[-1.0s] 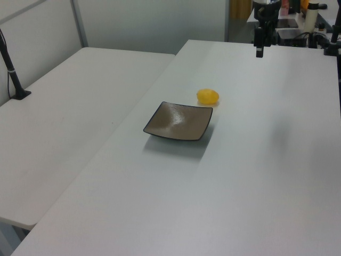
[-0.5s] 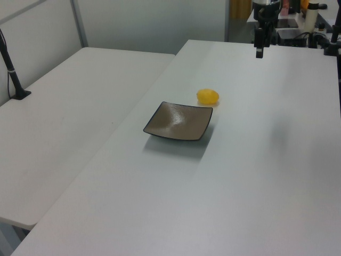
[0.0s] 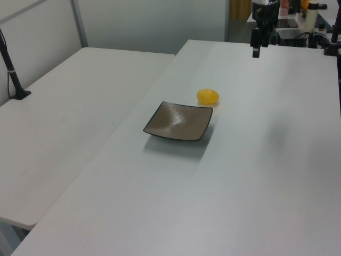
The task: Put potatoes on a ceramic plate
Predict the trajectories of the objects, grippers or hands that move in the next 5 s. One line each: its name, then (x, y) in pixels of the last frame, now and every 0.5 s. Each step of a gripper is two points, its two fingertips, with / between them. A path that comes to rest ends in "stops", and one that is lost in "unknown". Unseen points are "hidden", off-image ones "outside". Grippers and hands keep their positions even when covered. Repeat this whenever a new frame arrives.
yellow potato: (208, 97) (208, 97) (208, 97) (208, 97) (208, 97) (208, 97) (208, 97) (208, 97) (208, 98) (206, 96) (202, 89)
gripper: (265, 48)/(257, 58) (243, 46)/(229, 53) (225, 54)/(212, 61) (214, 65)/(203, 76) (209, 71)/(199, 83) (210, 78)/(201, 92) (207, 85)/(199, 99) (207, 86)/(200, 100) (206, 90)/(199, 103) (205, 92)/(199, 102) (201, 82)/(194, 91)

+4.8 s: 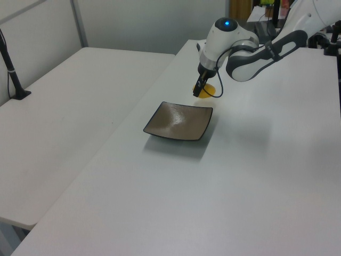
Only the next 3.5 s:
yellow potato: (204, 91) (197, 86) (192, 90) (187, 108) (178, 118) (178, 118) (184, 120) (184, 122)
gripper: (202, 85)/(196, 95) (198, 73)/(188, 79) (194, 86)/(181, 89) (196, 95)/(179, 99) (204, 93)/(186, 99) (226, 67)/(214, 79) (257, 50)/(252, 62) (267, 48)/(262, 58)

